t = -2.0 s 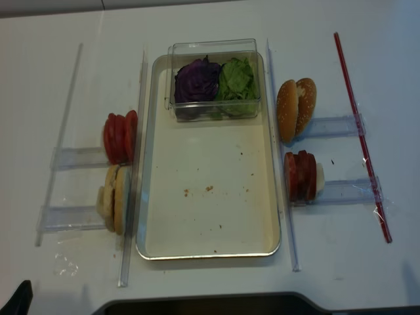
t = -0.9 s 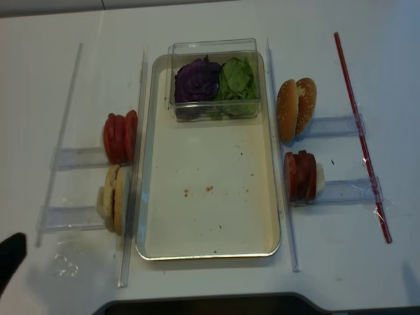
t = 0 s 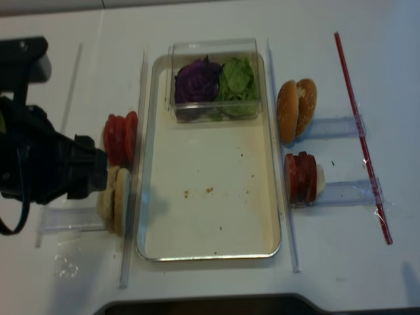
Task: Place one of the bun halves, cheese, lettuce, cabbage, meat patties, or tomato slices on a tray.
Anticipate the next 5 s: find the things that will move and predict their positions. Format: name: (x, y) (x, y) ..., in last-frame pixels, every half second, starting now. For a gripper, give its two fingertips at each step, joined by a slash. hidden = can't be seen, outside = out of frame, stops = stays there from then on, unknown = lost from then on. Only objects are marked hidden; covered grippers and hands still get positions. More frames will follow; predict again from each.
black robot gripper: (80, 195)/(42, 199) (115, 203)/(79, 205) (133, 186)/(99, 188) (142, 188)/(108, 191) (148, 194)/(115, 196) (141, 199)/(115, 199) (132, 202)/(113, 201) (127, 205)/(114, 204) stops

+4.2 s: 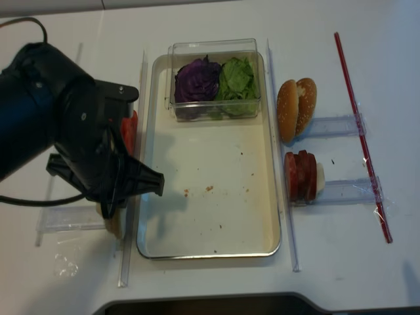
plain bun half: (121, 206) (120, 205) (120, 204) (120, 204) (120, 201) (125, 197) (146, 194) (176, 187) (206, 180) (214, 173) (217, 170)
black robot gripper: (125, 205)/(115, 205) (124, 205)/(114, 204) (123, 205)/(114, 204) (123, 205)/(114, 204) (123, 201)/(113, 200) (126, 197)/(116, 197) (147, 195)/(136, 195) (174, 186)/(163, 188) (201, 178)/(191, 182) (207, 170)/(197, 176) (209, 166)/(199, 174)

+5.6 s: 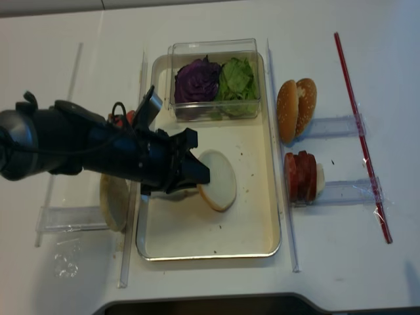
black robot gripper: (209, 177)/(198, 184) (211, 179)/(197, 190) (209, 178)/(191, 188) (208, 176)/(186, 187) (202, 171)/(177, 178) (177, 159)/(150, 158) (142, 154)/(112, 145) (103, 142)/(71, 135) (69, 146)/(33, 140) (57, 186)/(31, 196) (51, 226)/(15, 224)

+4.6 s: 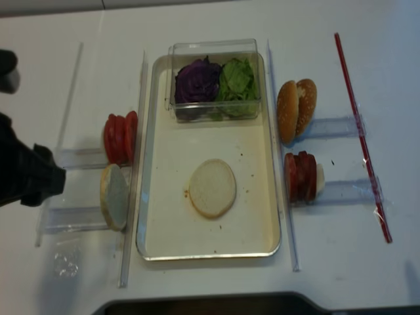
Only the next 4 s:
black robot gripper: (56, 190)/(31, 203) (50, 230)/(13, 227) (45, 267)/(3, 259) (37, 284)/(0, 278) (33, 286)/(0, 280) stops

